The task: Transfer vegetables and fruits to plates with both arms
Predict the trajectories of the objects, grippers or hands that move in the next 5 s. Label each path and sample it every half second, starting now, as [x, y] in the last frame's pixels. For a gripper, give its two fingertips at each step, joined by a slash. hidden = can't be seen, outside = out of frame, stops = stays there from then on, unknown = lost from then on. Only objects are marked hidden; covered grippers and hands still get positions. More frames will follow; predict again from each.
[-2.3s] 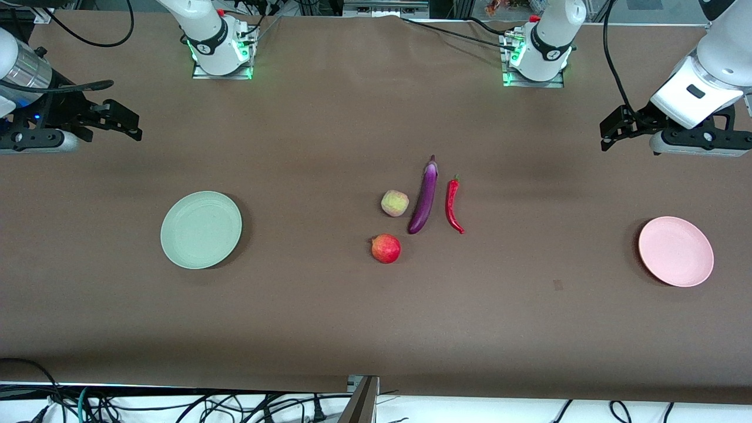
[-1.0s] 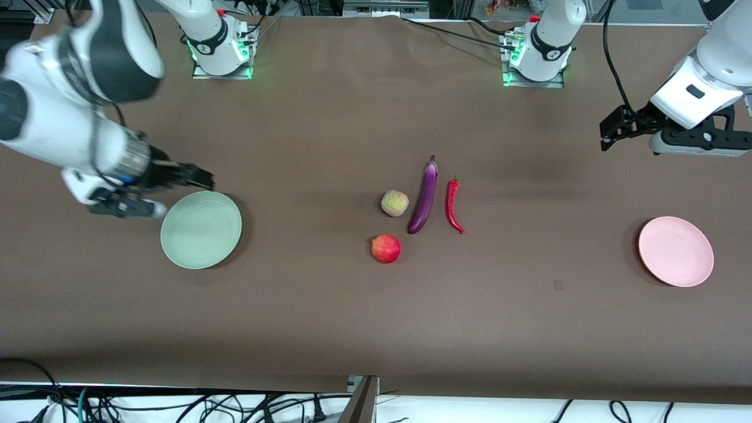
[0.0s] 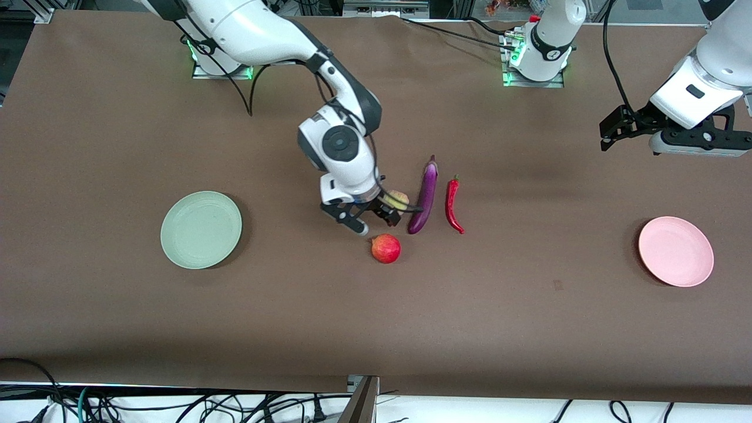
yellow-green peach: [395, 203] [395, 203] [395, 203] [352, 213] [284, 220] [212, 226] [182, 229] [187, 227] [188, 228] [188, 228] hidden
red chili pepper: [452, 206] [452, 206] [452, 206] [452, 206] [452, 206] [452, 206] [452, 206] [452, 206] [452, 206] [475, 208] [562, 224]
robot's left gripper: [603, 147]/[651, 151] [603, 147]/[651, 151] [603, 147]/[651, 151] [603, 147]/[651, 151] [559, 171]/[601, 177] [508, 209]/[545, 207] [462, 217]/[494, 215] [442, 217]/[472, 213] [443, 211]/[454, 209] [460, 213]/[465, 212] [559, 235]/[565, 236]
robot's right gripper: [364, 207]/[390, 223] [376, 197]/[402, 212] [382, 196]/[406, 211] [358, 210]/[378, 223] [266, 214]/[291, 222] [183, 231]/[210, 231] [170, 227]/[194, 228] [169, 226]/[200, 228] [176, 223]/[208, 228] [185, 222]/[218, 227] [212, 221]/[243, 230]

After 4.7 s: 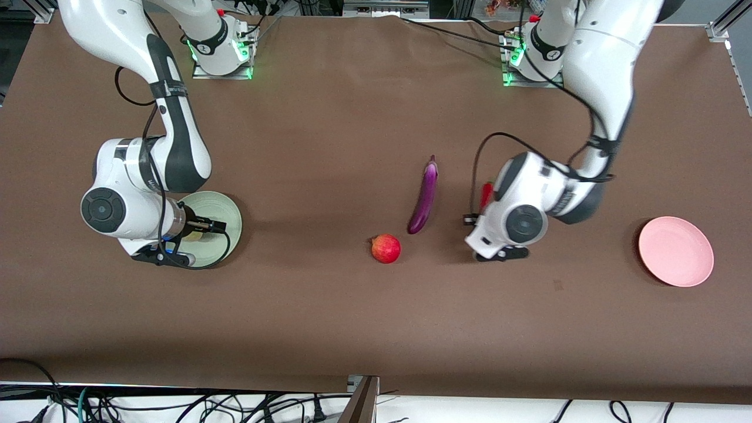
red pomegranate: [385, 248] [385, 248] [385, 248] [385, 248] [385, 248] [385, 251] [353, 257] [285, 253] [253, 245] [236, 237] [218, 228]
red chili pepper: [485, 209] [598, 231] [656, 247] [683, 249] [671, 252] stops
robot's left gripper: [481, 217]/[486, 216] [592, 239]/[597, 240] [655, 251]/[661, 253] [675, 250]/[680, 252] [670, 250]/[680, 254] [661, 245]/[694, 261] [648, 228]/[682, 248] [550, 217]/[576, 242] [438, 209]/[463, 230] [420, 209]/[446, 225] [412, 203]/[438, 217]
robot's right gripper: [186, 222]/[219, 228] [235, 217]/[265, 230] [324, 227]/[349, 247] [365, 240]/[388, 258] [376, 237]/[399, 254] [378, 241]/[397, 254] [348, 247]/[370, 260] [276, 246]/[303, 252] [201, 234]/[228, 236] [199, 229]/[225, 232] [194, 228]/[225, 232]

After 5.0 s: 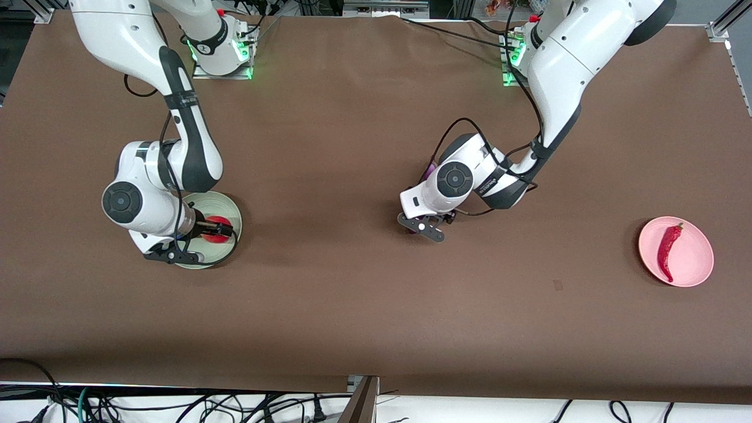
purple eggplant: [424, 196] [429, 195] [498, 196] hidden hidden [674, 229] stops
robot's left gripper: [411, 203]/[438, 217] [419, 205]/[432, 211] [475, 202]/[488, 207] [606, 224]/[620, 231] [662, 235]/[676, 244] [662, 238]/[675, 246] [664, 232]/[689, 247] [665, 235]/[700, 255] [639, 213]/[680, 233] [598, 200]/[645, 212] [618, 182]/[664, 185]
robot's right gripper: [194, 229]/[225, 233] [180, 217]/[215, 220] [136, 171]/[175, 173] [102, 141]/[144, 143] [98, 141]/[140, 143] [82, 134]/[128, 135] [81, 138]/[128, 139] stops

